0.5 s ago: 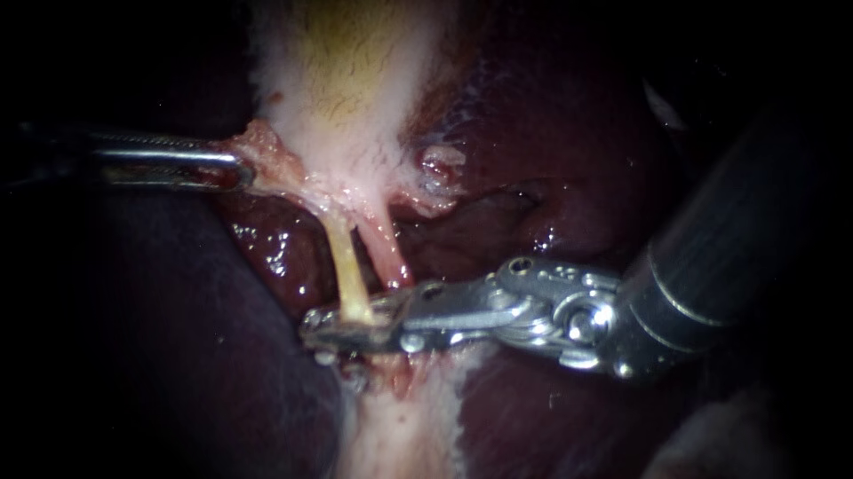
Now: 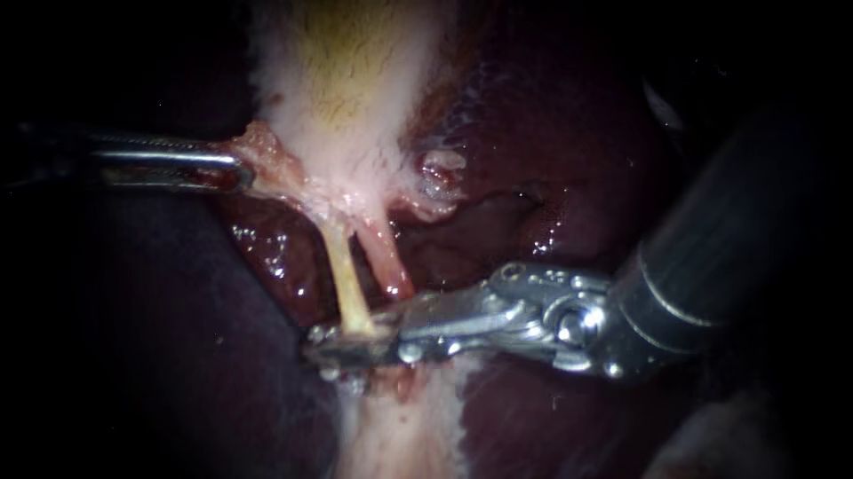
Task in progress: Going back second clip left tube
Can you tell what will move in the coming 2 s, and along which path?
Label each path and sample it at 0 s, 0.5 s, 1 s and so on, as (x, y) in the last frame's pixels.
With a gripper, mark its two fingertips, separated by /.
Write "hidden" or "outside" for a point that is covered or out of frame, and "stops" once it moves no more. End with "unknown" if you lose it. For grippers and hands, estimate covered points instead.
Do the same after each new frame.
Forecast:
white surgical clip: (350, 341) (358, 321) (363, 305) (359, 306) (355, 307)
right gripper: (313, 334)/(307, 353) (324, 309)/(314, 353) (346, 284)/(333, 349) (409, 260)/(400, 333) (472, 237)/(468, 317)

